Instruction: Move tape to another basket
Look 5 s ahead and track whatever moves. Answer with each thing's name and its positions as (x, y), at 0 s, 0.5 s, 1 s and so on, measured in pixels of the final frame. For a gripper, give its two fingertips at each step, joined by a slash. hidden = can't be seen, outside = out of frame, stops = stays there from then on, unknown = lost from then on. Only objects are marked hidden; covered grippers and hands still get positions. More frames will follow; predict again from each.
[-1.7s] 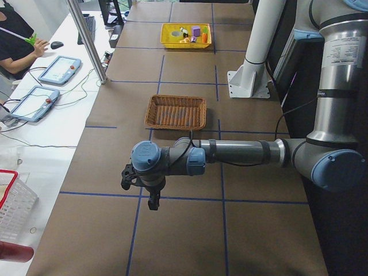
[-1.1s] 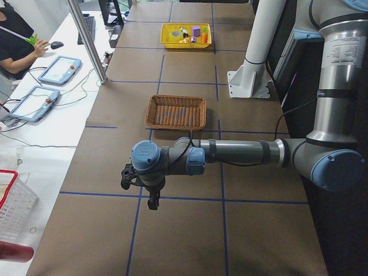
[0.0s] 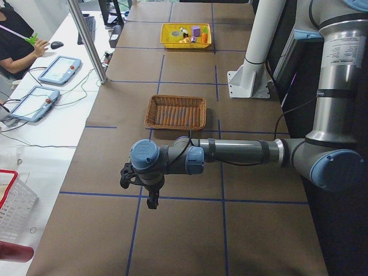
yellow tape roll: (175, 36) (175, 36) (175, 36) (175, 36) (175, 36) (175, 36) (175, 36) (175, 36) (175, 36) (174, 35) (168, 29)
robot's left gripper: (156, 204)/(160, 182) (155, 203)/(159, 181) (155, 202)/(159, 181) (156, 202)/(160, 181) (155, 202)/(159, 181) (154, 202)/(159, 181) (154, 201)/(158, 180) (153, 201)/(158, 180) (153, 201)/(158, 180) (152, 200)/(157, 179) (151, 199)/(156, 178)
robot's right gripper: (184, 1)/outside (183, 0)/outside outside (174, 3)/outside (174, 10)/(174, 6) (174, 23)/(173, 18) (174, 33)/(174, 28) (177, 36)/(176, 31) (177, 37)/(176, 33) (176, 34)/(175, 33) (171, 27)/(171, 26)

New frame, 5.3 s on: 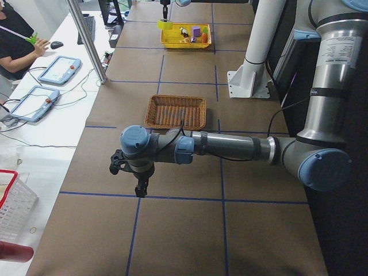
yellow tape roll: (165, 25) (167, 32) (168, 40) (181, 40) (193, 40) (204, 41) (208, 39) (213, 38) (215, 38) stops
robot's left gripper: (145, 193)/(151, 172) (137, 166)/(142, 147) (147, 131)/(149, 114) (161, 107)/(160, 90) (178, 91)/(174, 75) (189, 72)/(184, 56) (199, 52)/(191, 38) (205, 46)/(197, 34) (211, 44)/(202, 31) (215, 41)/(207, 29) (217, 40)/(208, 28)
robot's right gripper: (166, 25)/(166, 25) (166, 32)/(166, 32) (171, 41)/(171, 41) (184, 47)/(185, 48) (196, 45)/(197, 46) (205, 45)/(205, 47) (212, 45)/(212, 48) (214, 44)/(214, 46) (216, 46)/(216, 49) stops

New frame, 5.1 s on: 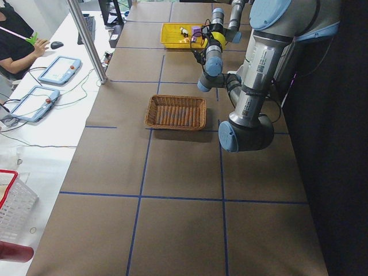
yellow tape roll: (216, 41) (217, 41) (219, 40) (213, 41) (202, 54) (190, 68) (182, 86) (177, 103) (177, 107) (177, 111) (177, 113)
robot's left gripper: (217, 40)/(208, 28) (217, 40)/(208, 29) (214, 36)/(212, 33) (210, 36)/(207, 33) (192, 52)/(190, 49) (184, 67)/(182, 63) (179, 80)/(178, 77) (177, 101)/(177, 97) (180, 109)/(179, 105) (180, 113)/(178, 99) (161, 123)/(162, 108)
robot's right gripper: (215, 49)/(216, 51) (215, 49)/(216, 51) (215, 44)/(216, 53) (214, 42)/(216, 53) (204, 42)/(205, 52) (188, 45)/(189, 49) (177, 43)/(177, 42) (172, 35)/(171, 31) (170, 25)/(168, 20) (170, 18)/(167, 13) (171, 10)/(167, 4)

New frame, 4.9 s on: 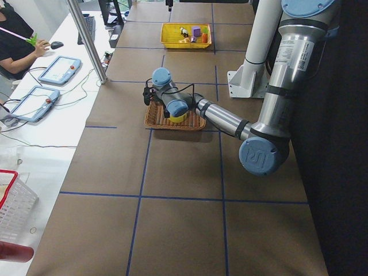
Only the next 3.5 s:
robot's left gripper: (168, 117)/(168, 102) (148, 146)/(152, 129) (140, 191)/(146, 171) (145, 215)/(152, 193) (151, 217)/(157, 195) (152, 206)/(157, 184) stops
robot's right gripper: (170, 12)/(167, 7) (173, 5)/outside (178, 1)/outside (181, 4)/outside stops

